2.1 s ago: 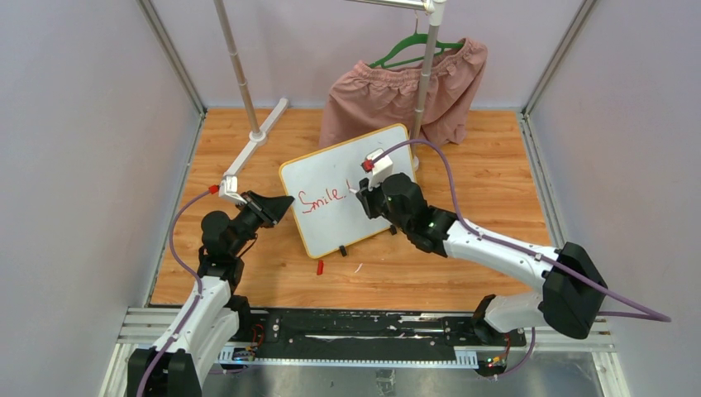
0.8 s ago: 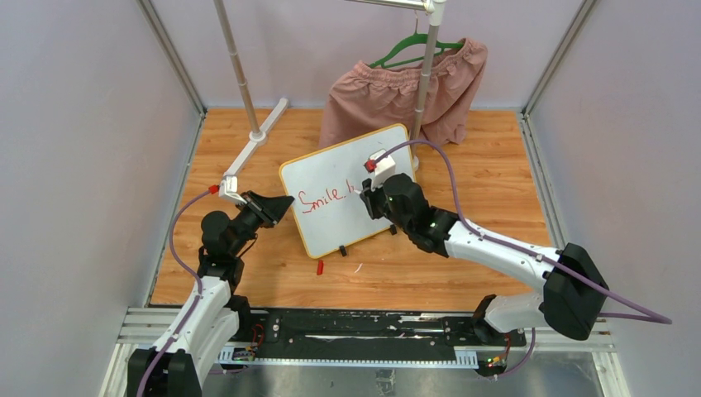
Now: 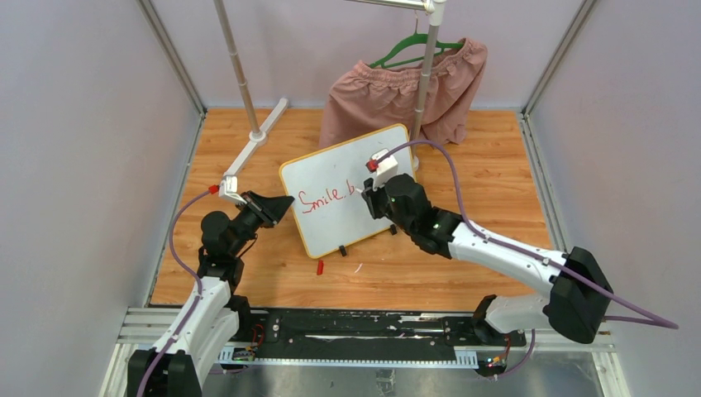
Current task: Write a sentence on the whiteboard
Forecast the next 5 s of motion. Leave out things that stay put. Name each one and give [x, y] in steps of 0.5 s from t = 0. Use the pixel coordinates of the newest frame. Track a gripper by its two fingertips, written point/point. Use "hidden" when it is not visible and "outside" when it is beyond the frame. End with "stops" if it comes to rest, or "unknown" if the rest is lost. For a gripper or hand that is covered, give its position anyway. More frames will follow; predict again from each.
white marker with red ink: [367, 194] [368, 192] [367, 194] [370, 192] [372, 189] [369, 187] [369, 191] [373, 193] [376, 193] stops
robot's right gripper: [364, 192]/[366, 191] [365, 190]/[367, 189] [363, 193]/[366, 192] [368, 189]/[371, 188] [369, 186]/[372, 185] [365, 185]/[368, 184] [365, 189]/[367, 188] [368, 191]/[370, 190] [372, 190]/[375, 188] [379, 190]/[381, 189] [380, 196]/[382, 194]

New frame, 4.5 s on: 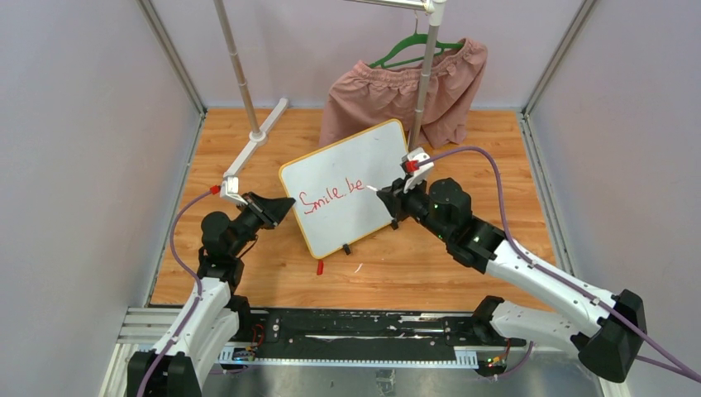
robot's left gripper: [291, 198]/[292, 198] [289, 204]/[296, 202] [292, 210]/[298, 208] [300, 218]/[305, 217] [303, 220]/[305, 220] [302, 223]/[303, 223] stops

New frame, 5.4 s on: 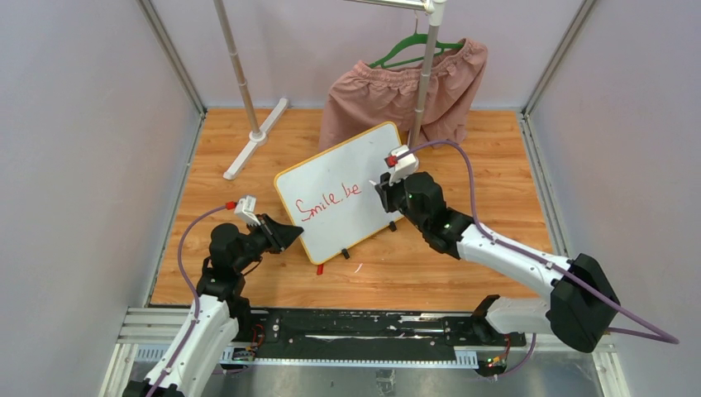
white marker with red ink: [380, 189] [378, 188] [375, 188] [374, 189] [376, 191] [377, 190] [378, 190] [379, 189] [381, 195] [374, 203] [390, 187]
robot's right gripper: [377, 184]/[380, 183] [375, 185]/[378, 184] [371, 185]/[373, 184] [371, 186]/[373, 184] [373, 188]/[376, 186] [377, 188]/[380, 187] [377, 185]/[379, 184] [376, 185]/[379, 184] [378, 193]/[381, 192] [370, 201]/[372, 200] [385, 184]/[388, 183]

